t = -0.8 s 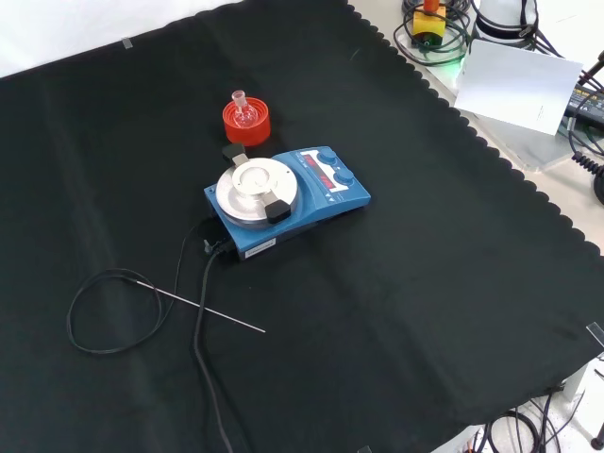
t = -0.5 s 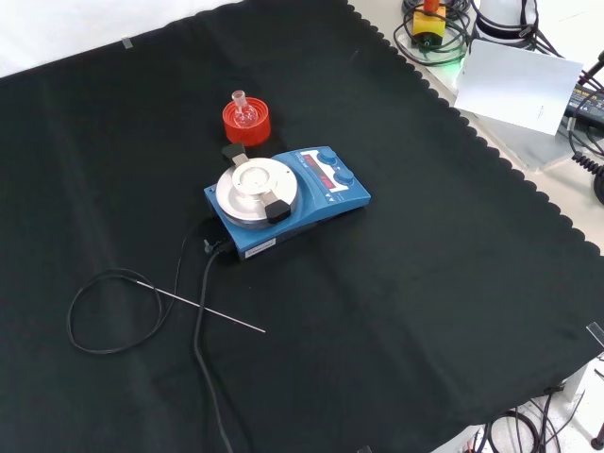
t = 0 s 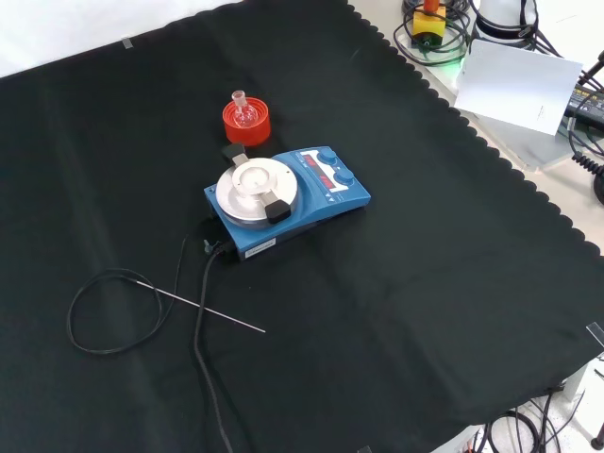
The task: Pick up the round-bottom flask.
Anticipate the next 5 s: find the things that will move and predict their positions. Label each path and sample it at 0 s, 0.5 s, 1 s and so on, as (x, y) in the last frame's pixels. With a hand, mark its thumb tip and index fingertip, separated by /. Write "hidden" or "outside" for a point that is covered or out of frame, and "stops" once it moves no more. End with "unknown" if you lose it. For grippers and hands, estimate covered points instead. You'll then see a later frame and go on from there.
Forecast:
five-fingered robot hand: outside outside outside outside (243, 11)/(206, 5) (245, 37)/(207, 28) (254, 63)/(211, 52) (257, 84)/(215, 74) (257, 98)/(218, 89) (254, 101)/(217, 93) (252, 102)/(219, 95)

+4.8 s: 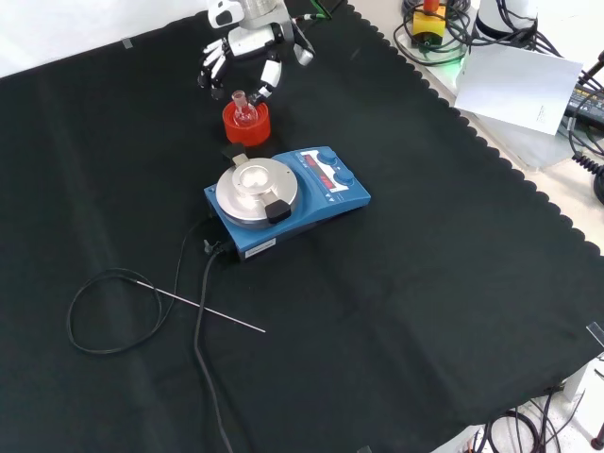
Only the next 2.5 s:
glass round-bottom flask: (244, 111) (244, 111) (244, 110) (241, 106) (238, 101) (236, 97)
five-fingered robot hand: (252, 102)/(217, 94) (251, 102)/(221, 96) (250, 102)/(224, 96) (249, 98)/(223, 92) (248, 94)/(223, 88) (247, 91)/(223, 84)

